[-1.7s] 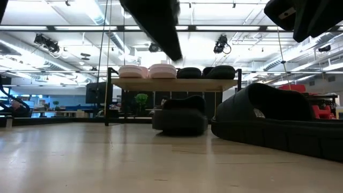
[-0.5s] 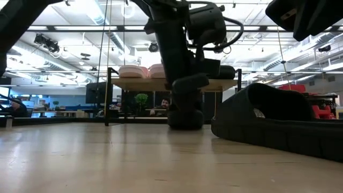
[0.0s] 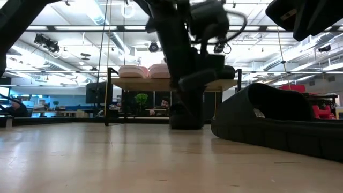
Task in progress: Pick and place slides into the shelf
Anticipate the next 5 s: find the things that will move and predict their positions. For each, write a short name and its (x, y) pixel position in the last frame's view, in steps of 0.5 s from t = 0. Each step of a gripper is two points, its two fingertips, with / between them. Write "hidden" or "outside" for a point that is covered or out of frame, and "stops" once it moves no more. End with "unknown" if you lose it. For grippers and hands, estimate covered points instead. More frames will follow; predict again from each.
black slide sandal: (279, 123) (279, 123) (279, 123) (279, 123) (279, 123) (279, 123) (277, 121) (276, 119) (264, 105) (202, 59) (160, 75)
robot's left gripper: (201, 118)/(201, 118) (169, 102)/(170, 102) (163, 102)/(163, 102) (159, 121)/(159, 121) (170, 119)/(170, 119) (171, 120)/(171, 120) (158, 80)/(158, 80) (146, 64)/(146, 64) (127, 59)/(127, 60) (96, 48)/(96, 48) (93, 38)/(93, 38)
robot's right gripper: (312, 33)/(298, 39) (311, 32)/(298, 39) (311, 32)/(299, 39) (311, 33)/(299, 39) (320, 30)/(306, 37) outside/(325, 48) (318, 83)/(295, 84) (282, 91)/(266, 87) (245, 100)/(241, 97) (170, 49)/(170, 49) (156, 72)/(156, 71)

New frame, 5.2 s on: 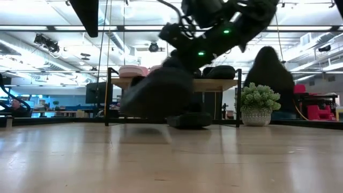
black slide sandal: (156, 94) (138, 110) (138, 116) stops
robot's left gripper: (94, 38)/(94, 38) (94, 38)/(94, 38) (90, 37)/(90, 36) (71, 28)/(71, 28) (67, 26)/(67, 26) (67, 26)/(67, 26) (68, 26)/(68, 26) (69, 27)/(69, 27) (68, 27)/(68, 27) (65, 26)/(65, 25) (62, 24)/(62, 24)
robot's right gripper: (150, 85)/(150, 85) (135, 98)/(136, 97) (131, 87)/(133, 86) (144, 78)/(144, 78) (135, 109)/(135, 109) (136, 114)/(136, 114) (129, 126)/(129, 126) (128, 112)/(128, 112) (138, 121)/(138, 121) (203, 101)/(203, 101) (215, 112)/(215, 112)

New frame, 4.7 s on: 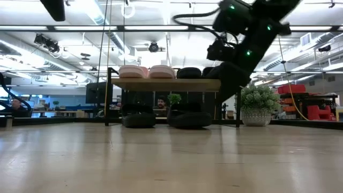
black slide sandal: (188, 116) (183, 117) (179, 117) (174, 117) (167, 117) (159, 117) stops
black slide sandal: (138, 116) (137, 116) (136, 116) (135, 116) (131, 116) (124, 116) stops
robot's left gripper: (60, 23)/(60, 23) (62, 24)/(62, 24) (63, 24)/(63, 24) (56, 21)/(56, 21) (53, 19)/(53, 19) (54, 19)/(53, 18) (53, 19)/(53, 19) outside outside outside outside
robot's right gripper: (216, 106)/(216, 106) (213, 120)/(213, 120) (193, 121)/(193, 121) (194, 121)/(194, 121) (180, 125)/(180, 125) (179, 126)/(179, 126) (185, 108)/(185, 108) outside outside outside outside

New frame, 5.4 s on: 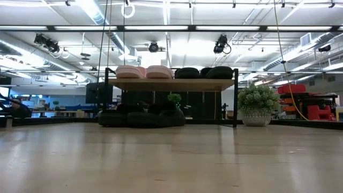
robot's left gripper: outside outside outside (69, 9)/(66, 6) (70, 19)/(67, 16) stops
robot's right gripper: outside outside outside outside (307, 27)/(306, 28) (307, 30)/(305, 31) (316, 34)/(315, 35) (321, 32)/(320, 33) stops

